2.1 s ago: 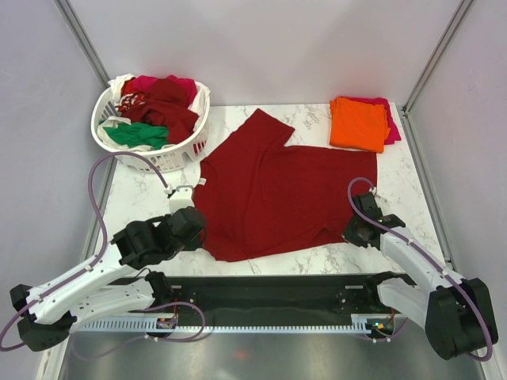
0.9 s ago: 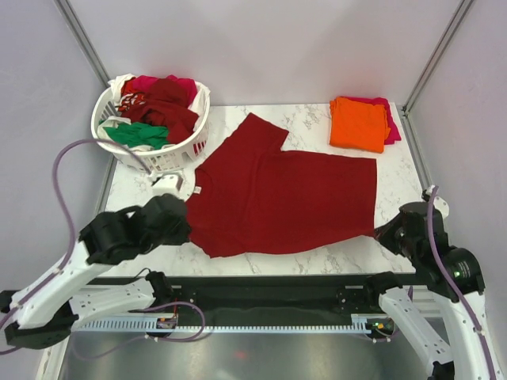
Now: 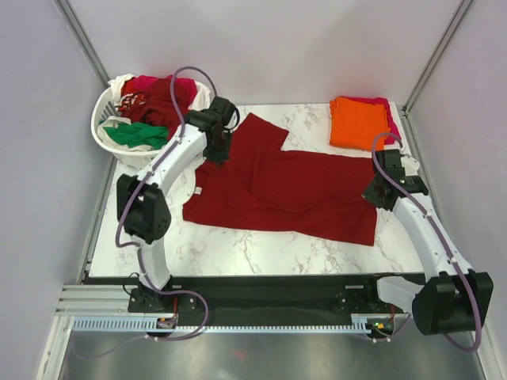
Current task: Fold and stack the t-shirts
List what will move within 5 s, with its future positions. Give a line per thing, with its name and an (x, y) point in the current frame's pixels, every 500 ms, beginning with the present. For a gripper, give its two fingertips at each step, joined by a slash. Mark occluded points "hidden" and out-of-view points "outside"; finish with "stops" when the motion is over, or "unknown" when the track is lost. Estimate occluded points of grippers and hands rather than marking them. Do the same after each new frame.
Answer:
robot's left gripper: (220, 165)/(220, 165) (219, 159)/(226, 160) (186, 183)/(207, 181) (185, 212)/(203, 204) (195, 211)/(195, 211) (194, 208)/(194, 208) (190, 204)/(190, 204) (184, 207)/(184, 207) (173, 211)/(184, 202) (199, 199)/(200, 198) (203, 219)/(204, 218)
robot's right gripper: (371, 200)/(371, 200) (366, 199)/(382, 213) (362, 187)/(383, 205) (336, 217)/(356, 232) (340, 219)/(360, 236) (353, 234)/(365, 245) (362, 239)/(362, 239) (366, 237)/(370, 243) (362, 210)/(377, 228) (310, 201)/(327, 210) (307, 199)/(324, 208)

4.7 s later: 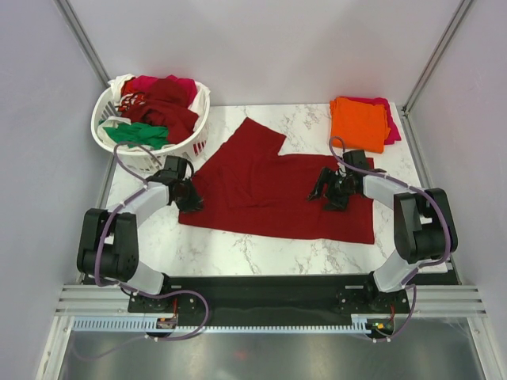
dark red t-shirt: (278, 191) (282, 193) (287, 199) stops
robot's left gripper: (201, 208)/(202, 208) (205, 234)/(206, 233) (193, 212)/(202, 208) (178, 209)/(191, 207) (166, 209)/(182, 206) (166, 209)/(181, 205) (165, 209)/(181, 205) (165, 209)/(181, 205) (166, 209)/(182, 205) (170, 210)/(186, 207) (211, 197)/(224, 195)
robot's right gripper: (307, 200)/(323, 208) (312, 200)/(330, 209) (318, 201)/(342, 206) (244, 211)/(260, 203) (241, 217)/(250, 211) (242, 218)/(247, 215) (245, 212)/(245, 212) (259, 193)/(259, 193) (270, 184)/(270, 184) (270, 180)/(291, 171) (298, 189)/(322, 189)

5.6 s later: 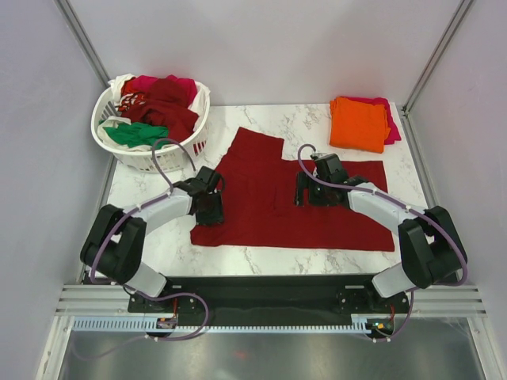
robot's left gripper: (211, 224)/(222, 222) (203, 232)/(215, 229) (237, 126)/(255, 126) (232, 122)/(249, 121) (237, 134)/(253, 133) (234, 137)/(249, 134) (255, 142)/(255, 142) (249, 146)/(249, 146) (249, 145)/(249, 145) (250, 148)/(250, 148) (250, 152)/(250, 152)
robot's right gripper: (294, 202)/(316, 203) (302, 196)/(325, 197) (305, 190)/(328, 190) (308, 199)/(331, 199) (306, 204)/(330, 203) (305, 207)/(329, 206) (304, 208)/(328, 207) (321, 193)/(346, 198) (364, 172)/(380, 186) (373, 150)/(388, 161) (375, 160)/(383, 166)

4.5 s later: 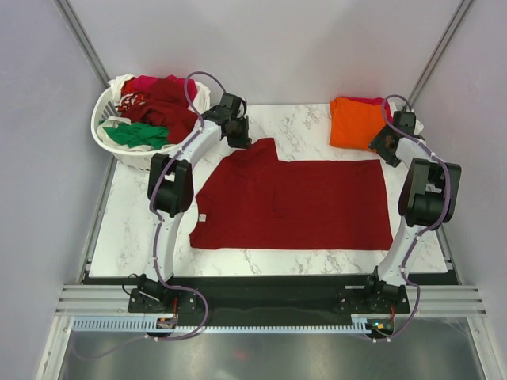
dark red t-shirt: (286, 203) (286, 203) (286, 203) (288, 203) (290, 207) (289, 217) (288, 220) (287, 221) (281, 220) (275, 220) (269, 219)
robot's left gripper: (250, 148)/(250, 148) (250, 152)/(250, 152) (249, 151)/(249, 151) (240, 141)/(240, 141) (226, 163)/(226, 163) (215, 187)/(215, 187) (211, 210)/(211, 210) (201, 212)/(221, 212) (210, 213)/(226, 213) (227, 185)/(241, 185) (249, 140)/(270, 143)
robot's right gripper: (373, 150)/(388, 161) (375, 160)/(383, 166) (378, 164)/(378, 164) (373, 146)/(373, 146) (377, 175)/(377, 175) (387, 193)/(387, 193) (385, 211)/(387, 214) (380, 197)/(396, 219) (340, 200)/(352, 210) (315, 209)/(327, 217) (257, 242)/(278, 248)

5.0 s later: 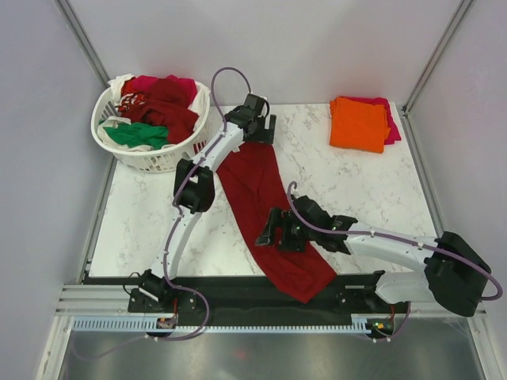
dark red t-shirt: (269, 219) (269, 219) (269, 219) (271, 213) (275, 200) (280, 188) stops
robot's left gripper: (249, 140)/(270, 143) (223, 113)/(249, 114) (184, 201)/(206, 199) (173, 215)/(194, 213) (174, 216)/(196, 214) (176, 216)/(197, 214) (176, 214)/(199, 212) (169, 213)/(191, 210) (170, 213)/(191, 210) (171, 213)/(193, 210) (213, 224)/(233, 225)
robot's right gripper: (257, 242)/(278, 248) (264, 175)/(288, 177) (270, 156)/(289, 157) (263, 154)/(267, 155) (286, 133)/(286, 133) (280, 119)/(297, 127) (291, 141)/(309, 146) (279, 200)/(285, 200) (265, 216)/(271, 215) (239, 220)/(259, 216) (304, 210)/(322, 210)

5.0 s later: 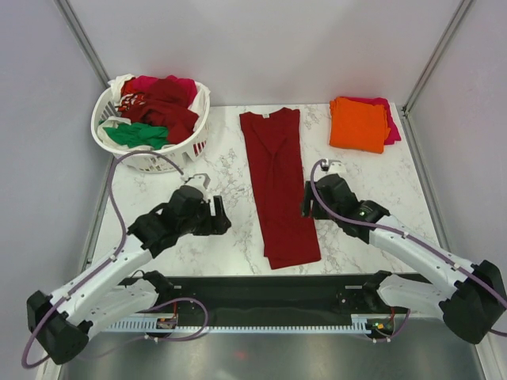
dark red t-shirt: (280, 188) (280, 188) (280, 190) (280, 192) (280, 192) (279, 194) (278, 195) (277, 187) (275, 171) (275, 168) (274, 167)
robot's left gripper: (209, 223)/(229, 223) (249, 245)/(269, 248) (253, 245)/(273, 247) (255, 259)/(272, 260) (262, 263)/(271, 263) (266, 266)/(266, 266) (262, 265)/(262, 265) (264, 236)/(264, 236) (257, 190)/(257, 190) (256, 166)/(256, 166) (249, 151)/(265, 148)
robot's right gripper: (300, 206)/(318, 207) (313, 239)/(324, 240) (311, 252)/(311, 252) (310, 258)/(310, 258) (309, 258)/(309, 258) (309, 258)/(309, 258) (310, 259)/(310, 259) (309, 227)/(309, 227) (300, 189)/(300, 189) (293, 170)/(301, 171) (300, 139)/(324, 145)

